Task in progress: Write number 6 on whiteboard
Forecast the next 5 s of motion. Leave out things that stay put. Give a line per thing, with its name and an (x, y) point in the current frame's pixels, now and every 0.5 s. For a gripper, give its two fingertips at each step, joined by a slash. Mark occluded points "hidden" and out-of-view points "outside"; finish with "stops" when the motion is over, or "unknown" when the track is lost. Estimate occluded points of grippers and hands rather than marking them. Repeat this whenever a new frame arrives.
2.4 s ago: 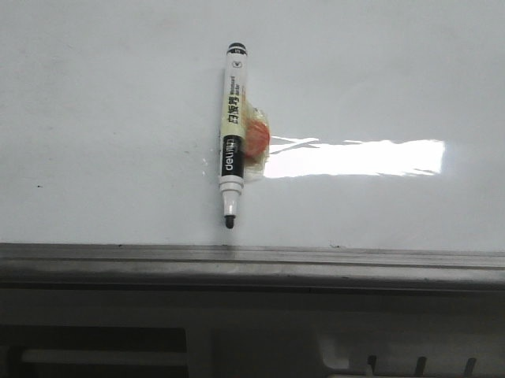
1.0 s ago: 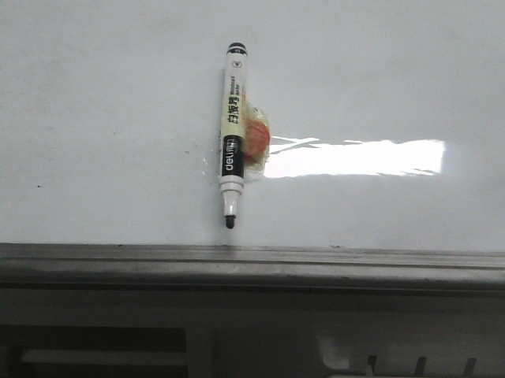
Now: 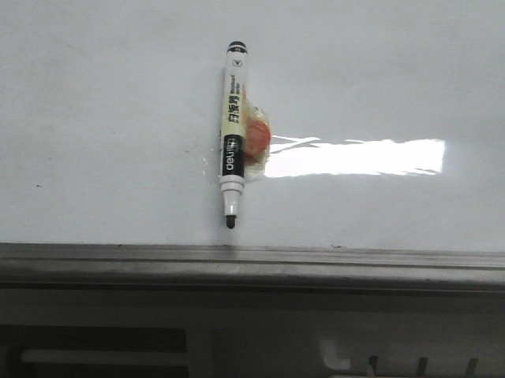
whiteboard marker with taped red magnet: (234, 135) (234, 135) (232, 135) (233, 146) (239, 172) (243, 191) (234, 181) (232, 179) (226, 180) (260, 127) (406, 61)
left gripper: outside outside (229, 144)/(178, 160) (241, 197)/(213, 190) (208, 246)/(195, 207) (183, 281)/(182, 217) (192, 260)/(189, 197) (193, 256)/(191, 193) (187, 260)/(185, 197) (175, 266)/(171, 134) outside
right gripper: outside outside outside outside outside (364, 182)/(379, 122) (263, 192)/(283, 161) (222, 180)/(252, 158) (239, 224)/(256, 187) (291, 170)/(301, 133) (459, 112)/(450, 67)

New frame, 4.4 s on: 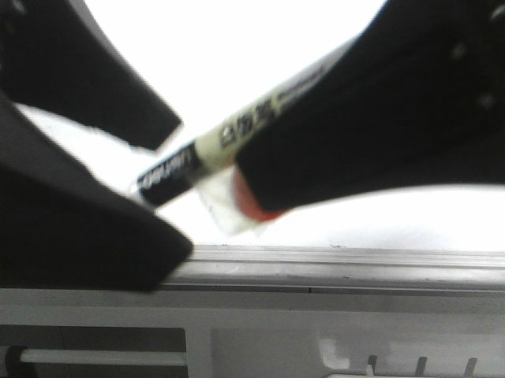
whiteboard marker with taped red magnet: (223, 144) (406, 61) hidden hidden (387, 0) (391, 23) (398, 42) (395, 53) (398, 142) (382, 83) (366, 24)
right gripper: (249, 185)/(264, 150) (459, 112)/(450, 67) outside outside (428, 4)/(422, 0) (419, 38)/(420, 23) (417, 65)/(422, 43) (412, 77)/(417, 54) (420, 173)/(422, 144) (413, 101)/(412, 84) (407, 29)/(402, 24)

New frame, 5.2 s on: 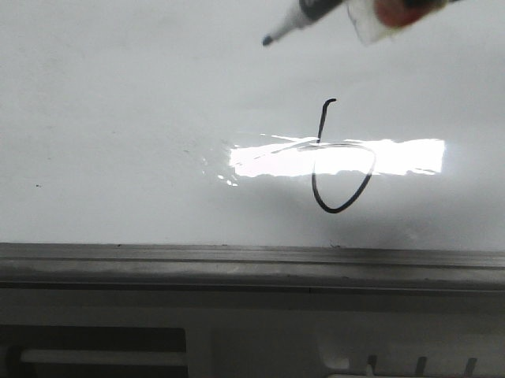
whiteboard marker with taped red magnet: (359, 0) (311, 129) (282, 170) (279, 179) (316, 215) (341, 226) (296, 173) (218, 91) (202, 119) (206, 122) (204, 123)
left gripper: outside (245, 376)/(201, 236) (290, 365)/(232, 232) (315, 363)/(255, 240) (326, 367)/(275, 258) (328, 359)/(288, 264) (297, 270)/(261, 217) (252, 130)/(217, 138) (231, 167)/(199, 175) (236, 163)/(198, 173) (239, 131)/(170, 153)
right gripper: (404, 0)/(398, 0) (357, 187)/(353, 143) (325, 251)/(326, 189) (326, 261)/(327, 196) (365, 294)/(365, 230) (379, 301)/(384, 240) outside outside outside outside outside

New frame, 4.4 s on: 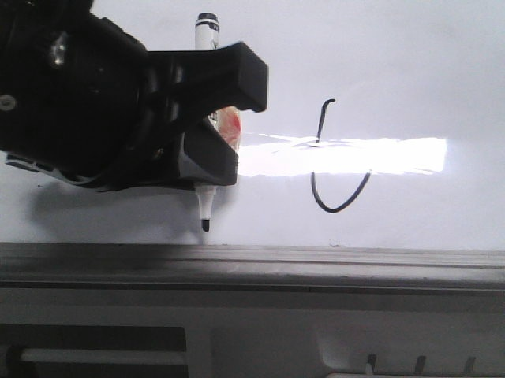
left gripper: (235, 169)/(204, 177) (238, 137)/(176, 157) (242, 106)/(148, 137) outside outside outside outside outside outside outside outside

